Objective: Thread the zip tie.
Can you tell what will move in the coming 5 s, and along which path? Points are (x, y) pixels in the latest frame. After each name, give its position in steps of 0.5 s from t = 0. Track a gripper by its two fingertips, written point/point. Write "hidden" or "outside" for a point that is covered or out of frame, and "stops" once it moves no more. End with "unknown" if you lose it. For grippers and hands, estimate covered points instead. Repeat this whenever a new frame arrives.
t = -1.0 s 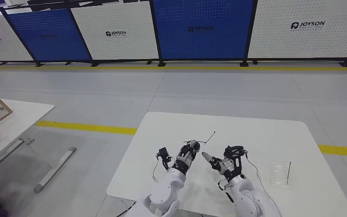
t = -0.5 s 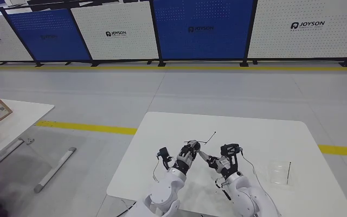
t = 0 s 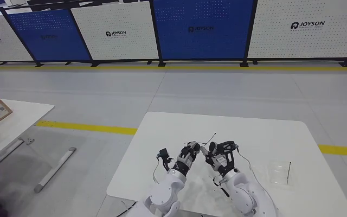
black zip tie A: (195, 143) (196, 143) (197, 144) (197, 144) (199, 144) (199, 144) (198, 143) (196, 143) (194, 139) (188, 137) (185, 137)
black zip tie B: (211, 139) (212, 140) (213, 140) (212, 141) (211, 141) (211, 142) (208, 143) (206, 145) (205, 144) (197, 142) (193, 142)
robot's left gripper: (195, 140)/(195, 140) (196, 140)/(196, 140) (197, 141)/(197, 141) (198, 142)/(198, 142) (200, 142)/(200, 142) (201, 142)/(201, 142) (199, 141)/(199, 141) (197, 140)/(197, 140) (196, 141)/(196, 141) (189, 133)/(189, 133) (185, 135)/(184, 134)
robot's right gripper: (199, 147)/(211, 144) (200, 147)/(210, 144) (201, 146)/(209, 144) (205, 145)/(205, 144) (204, 145)/(204, 145) (203, 146)/(204, 145) (204, 146)/(204, 146) (203, 146)/(203, 146) (203, 145)/(203, 145) (212, 156)/(234, 148) (221, 160)/(244, 153)

